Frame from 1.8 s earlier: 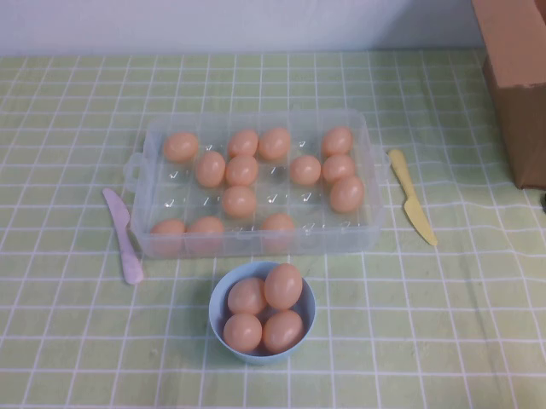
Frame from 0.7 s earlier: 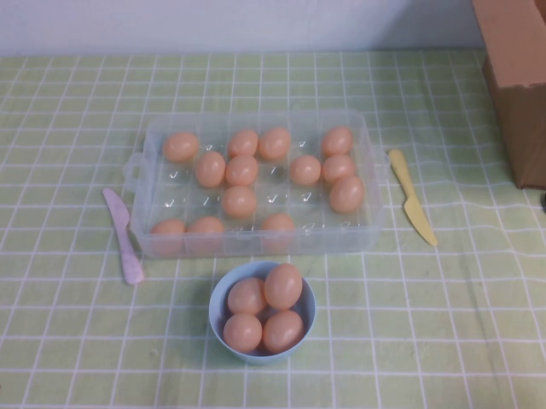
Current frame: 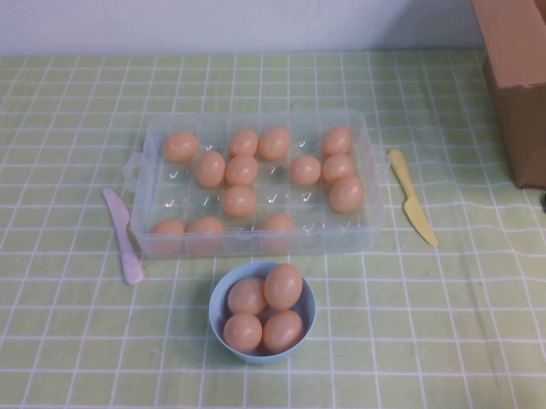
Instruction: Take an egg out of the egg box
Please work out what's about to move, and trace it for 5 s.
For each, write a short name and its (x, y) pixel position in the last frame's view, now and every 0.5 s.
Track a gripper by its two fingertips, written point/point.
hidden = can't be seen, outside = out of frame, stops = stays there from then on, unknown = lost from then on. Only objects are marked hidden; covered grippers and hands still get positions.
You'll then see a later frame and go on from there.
brown egg: (205, 234) (205, 234) (205, 234) (205, 234) (205, 234) (205, 234) (205, 234) (205, 234) (206, 233) (208, 232) (212, 224)
robot's left gripper: outside outside (30, 315)/(30, 315) (74, 257)/(74, 257) (152, 194)/(152, 194) (175, 196)/(176, 197) (165, 196)/(180, 214) (165, 208)/(179, 227) (164, 210)/(182, 226) (165, 215)/(183, 231) (167, 221)/(185, 236)

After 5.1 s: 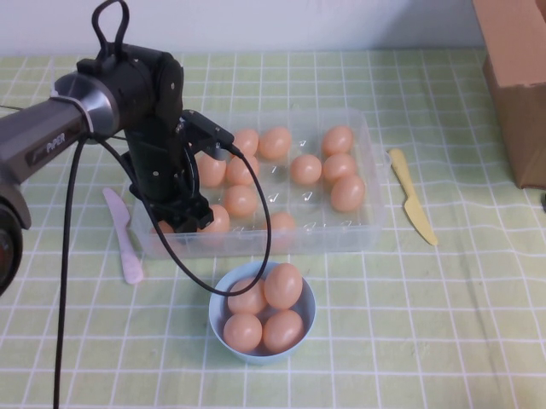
brown egg: (164, 238) (164, 238) (173, 212) (174, 201) (186, 214) (206, 243) (226, 272) (233, 286) (231, 291) (229, 296) (229, 296)
robot's left gripper: (167, 222)/(185, 237) (167, 223)/(184, 236) (173, 197)/(191, 209) (177, 168)/(196, 182) (209, 240)/(230, 259) (232, 270)/(254, 284) (233, 266)/(255, 279) (225, 263)/(257, 283) (217, 220)/(252, 242) (166, 243)/(166, 243) (109, 254)/(109, 254)

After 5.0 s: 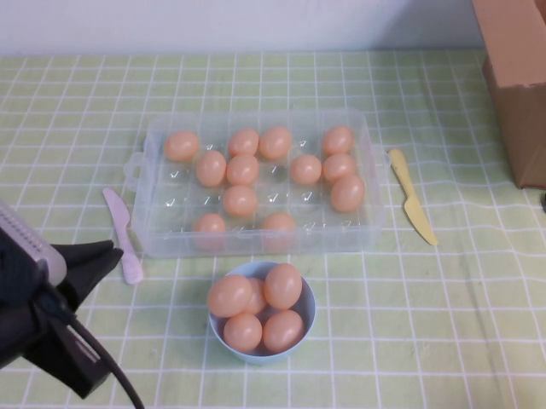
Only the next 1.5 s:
robot's left gripper: (109, 254)/(109, 254) (114, 223)/(114, 223) outside outside

